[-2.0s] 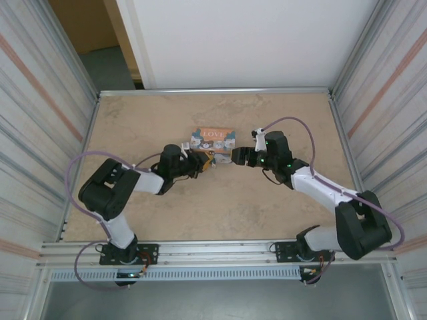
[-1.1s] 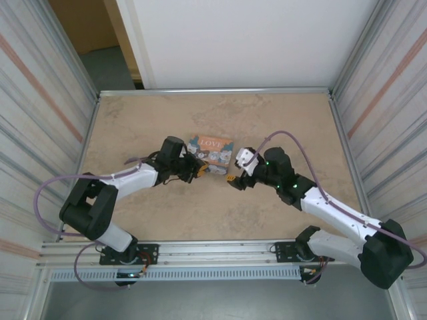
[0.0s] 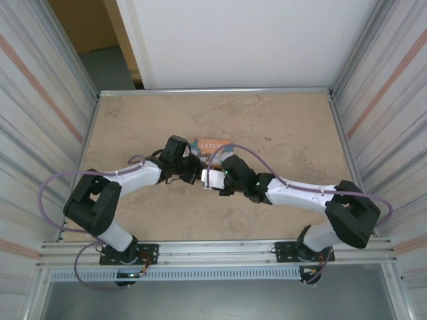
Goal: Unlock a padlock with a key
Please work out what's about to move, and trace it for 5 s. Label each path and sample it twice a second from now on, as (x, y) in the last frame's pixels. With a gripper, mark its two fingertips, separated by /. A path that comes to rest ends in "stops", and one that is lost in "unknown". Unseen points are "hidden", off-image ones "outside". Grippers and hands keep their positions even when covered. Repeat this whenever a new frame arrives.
LOVE tin box with cartoon animals: (211, 155) (211, 155) (212, 155) (211, 154) (210, 152) (211, 150) (219, 150) (224, 150) stops
small blue padlock: hidden hidden hidden hidden (205, 167) (206, 166) (217, 167) (226, 168) stops
robot's left gripper: (209, 171)/(210, 170) (210, 171)/(210, 170) (209, 171)/(210, 170) (207, 170)/(208, 169) (206, 169)/(207, 168) (206, 167)/(207, 166) (219, 169)/(219, 168) (221, 174)/(226, 166) (193, 157)/(200, 148) (188, 156)/(197, 148) (202, 151)/(212, 146)
robot's right gripper: (212, 179)/(213, 172) (211, 176)/(212, 173) (211, 173)/(211, 173) (210, 172)/(210, 172) (209, 170)/(209, 170) (209, 169)/(209, 169) (226, 171)/(226, 171) (234, 172)/(234, 172) (233, 173)/(233, 173) (233, 171)/(238, 169) (232, 170)/(238, 168)

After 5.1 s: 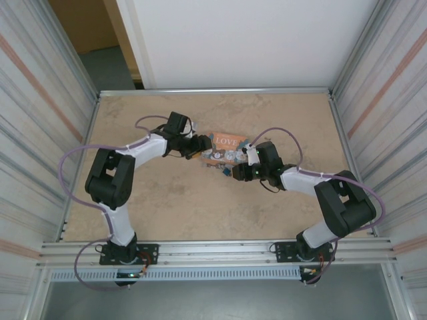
LOVE tin box with cartoon animals: (225, 150) (223, 147) (221, 145) (220, 145) (220, 145) (220, 144) (220, 144) (220, 144) (219, 145) stops
small blue padlock: (226, 171) (227, 168) (228, 165) hidden hidden hidden hidden hidden hidden hidden (226, 162)
robot's left gripper: (202, 152)/(212, 147) (200, 155)/(209, 150) (199, 157)/(209, 152) (196, 156)/(205, 151) (205, 144)/(210, 141) (212, 140)/(215, 138) (212, 142)/(215, 140) (212, 142)/(215, 140) (211, 145)/(213, 143) (210, 147)/(213, 145) (215, 153)/(217, 151)
robot's right gripper: (232, 169)/(238, 168) (232, 161)/(239, 160) (232, 155)/(239, 153) (235, 156)/(245, 152) (225, 172)/(237, 163) (224, 174)/(234, 165) (223, 172)/(232, 164) (222, 169)/(229, 163) (226, 164)/(227, 163) stops

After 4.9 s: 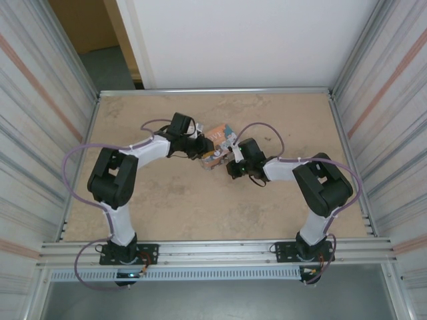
LOVE tin box with cartoon animals: (217, 145) (216, 145) (216, 144) (215, 144) (214, 142) (211, 142) (209, 143) (204, 142) stops
small blue padlock: (226, 163) (228, 159) (228, 158) (228, 156) (228, 153) (233, 149) (238, 146) (242, 146) (244, 147) (246, 149) (247, 154)
robot's left gripper: (214, 152)/(216, 150) (216, 153)/(218, 152) (215, 154)/(217, 152) (215, 154)/(217, 152) (215, 154)/(217, 152) (213, 154)/(215, 152) (204, 152)/(206, 150) (193, 148)/(196, 146) (190, 147)/(193, 144) (185, 144)/(191, 139) (165, 157)/(174, 152)
robot's right gripper: (228, 166)/(230, 165) (228, 163)/(229, 163) (228, 162)/(229, 162) (227, 159)/(228, 159) (227, 156)/(228, 156) (231, 146)/(232, 147) (235, 148)/(236, 148) (240, 148)/(241, 149) (241, 151)/(242, 151) (243, 151)/(245, 152) (248, 155)/(249, 155)

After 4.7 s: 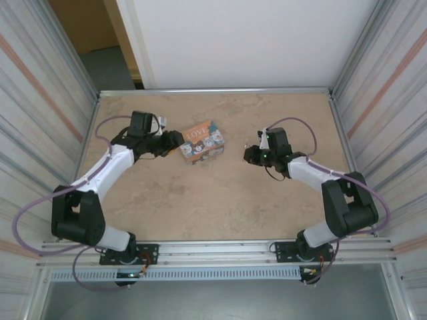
small blue padlock: (247, 149) (247, 158) hidden hidden hidden hidden (226, 193) stops
robot's left gripper: (178, 146)/(185, 141) (159, 163)/(169, 158) (150, 175)/(162, 169) (148, 178)/(160, 172) (145, 180)/(161, 172) (145, 182)/(163, 172) (145, 182)/(163, 172) (143, 182)/(162, 172) (140, 181)/(159, 171) (134, 177)/(154, 166) (114, 169)/(137, 159)
robot's right gripper: (245, 153)/(246, 153) (247, 161)/(248, 161) (239, 178)/(241, 178) (232, 188)/(233, 188) (230, 190)/(232, 191) (230, 193)/(231, 193) (229, 193)/(233, 193) (228, 192)/(236, 192) (227, 185)/(246, 184) (238, 175)/(259, 172) (267, 153)/(290, 154)

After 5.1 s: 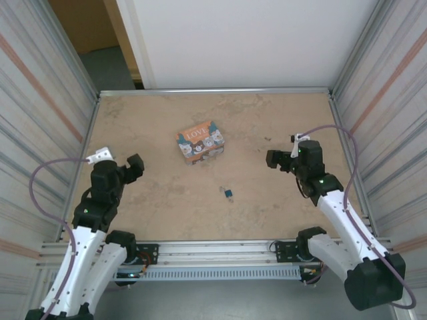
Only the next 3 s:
robot's left gripper: (110, 167)/(134, 157) (104, 161)/(130, 153) (109, 161)/(134, 155) (113, 158)/(138, 152) (119, 155)/(143, 152) (122, 152)/(145, 150) (127, 147)/(150, 147)
robot's right gripper: (272, 150)/(295, 152) (288, 145)/(311, 149) (288, 151)/(309, 154) (287, 148)/(308, 151) (285, 144)/(306, 146) stops

